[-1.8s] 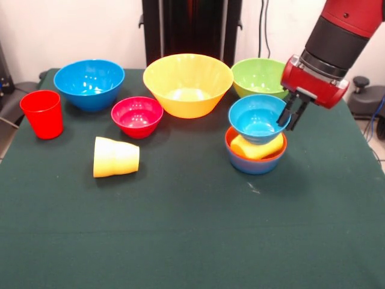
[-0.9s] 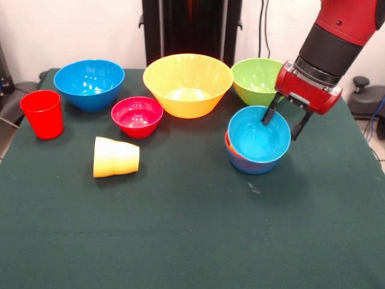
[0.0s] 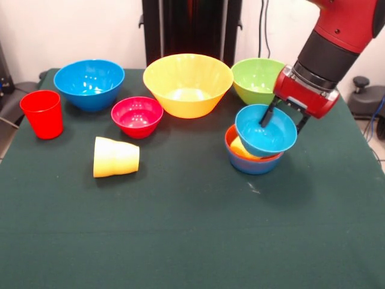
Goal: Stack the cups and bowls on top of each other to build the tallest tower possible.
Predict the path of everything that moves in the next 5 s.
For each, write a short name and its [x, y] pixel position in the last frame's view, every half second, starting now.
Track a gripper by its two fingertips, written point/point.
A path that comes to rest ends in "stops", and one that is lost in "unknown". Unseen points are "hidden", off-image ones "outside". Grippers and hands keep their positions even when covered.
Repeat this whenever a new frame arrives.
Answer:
small light blue bowl: [266, 131] [266, 124] [257, 117] [255, 130] [254, 135] stops
gripper: [286, 140]/[267, 128] [291, 130]/[271, 118] [287, 105]/[268, 94] [272, 95]/[254, 83] [268, 97]/[250, 85] [268, 92]/[250, 80] [270, 54]/[250, 43] [215, 15]/[198, 4] [157, 28]/[141, 17] [174, 47]/[156, 37] [187, 50]/[169, 40]

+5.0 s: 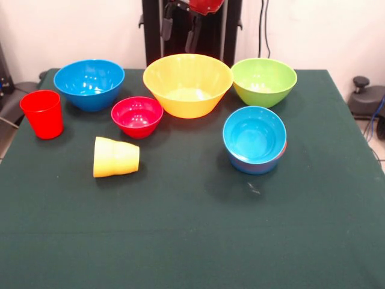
gripper: [187, 50]/[169, 40] [192, 57]/[174, 47] [208, 74]/[189, 65] [221, 85]/[202, 76] [222, 89]/[204, 80] [214, 83]/[196, 74] [209, 85]/[192, 75] [214, 95]/[197, 86] [221, 99]/[205, 90] [224, 99]/[207, 91] [217, 102]/[200, 94]

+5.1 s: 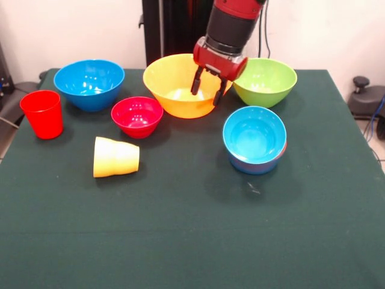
large yellow bowl: [188, 85] [187, 84] [187, 84] [180, 80] [171, 87] [170, 88] [168, 89] [163, 89] [173, 79] [178, 71] [187, 69]
small pink bowl: [137, 117] [137, 117] [137, 117] [136, 117] [126, 126] stops
gripper: [214, 104]/[198, 95] [203, 110]/[188, 101] [207, 116]/[192, 107] [211, 120]/[197, 113] [207, 117]/[198, 112] [207, 117]/[198, 112] [204, 115]/[198, 111] [196, 101]/[196, 101] [202, 88]/[202, 88] [210, 78]/[210, 78] [225, 75]/[225, 75]

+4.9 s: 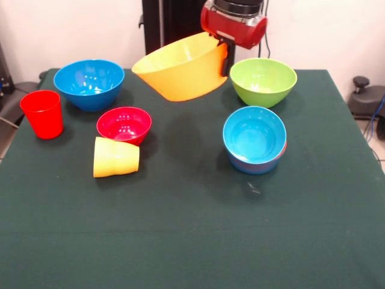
small light blue bowl: [254, 135] [254, 135] [255, 135] [257, 144] [260, 191] stops
large yellow bowl: [183, 67] [202, 79] [213, 95] [212, 102] [224, 105] [241, 99] [240, 98] [231, 101] [228, 104] [232, 105] [231, 107]
gripper: [221, 74]/[221, 74] [242, 85]/[242, 85] [260, 105]/[260, 105] [257, 111]/[257, 111] [268, 116]/[268, 116] [283, 112]/[283, 112] [282, 112]/[282, 112] [272, 116]/[272, 116] [268, 120]/[268, 120] [275, 121]/[275, 121] [273, 124]/[273, 124]

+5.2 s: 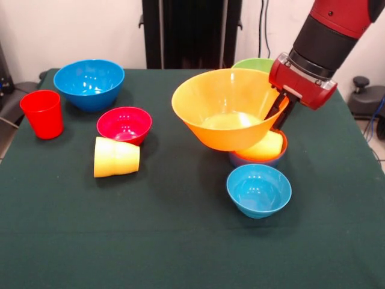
large yellow bowl: [230, 108] [235, 113] [241, 114] [252, 110] [264, 105] [277, 105] [298, 113] [296, 112] [292, 111] [302, 114] [321, 122]
gripper: [272, 126]/[272, 126] [277, 132]/[277, 132] [284, 133]/[284, 133] [297, 128]/[297, 128] [307, 116]/[307, 116] [309, 114]/[307, 113] [320, 119]/[300, 108] [319, 118]/[298, 106] [302, 108]/[282, 97] [299, 66]/[278, 55] [309, 9]/[286, 1]

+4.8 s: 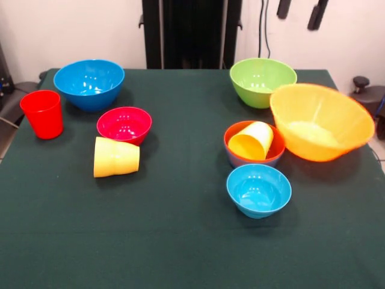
gripper: [308, 31]/[285, 22] outside [215, 17]/[196, 6] [126, 72]/[109, 58] [129, 115]/[110, 103] [170, 132]/[150, 120] [208, 145]/[186, 135] [216, 147]/[195, 137] [222, 146]/[200, 137] [243, 140]/[221, 131] [247, 138]/[225, 130]

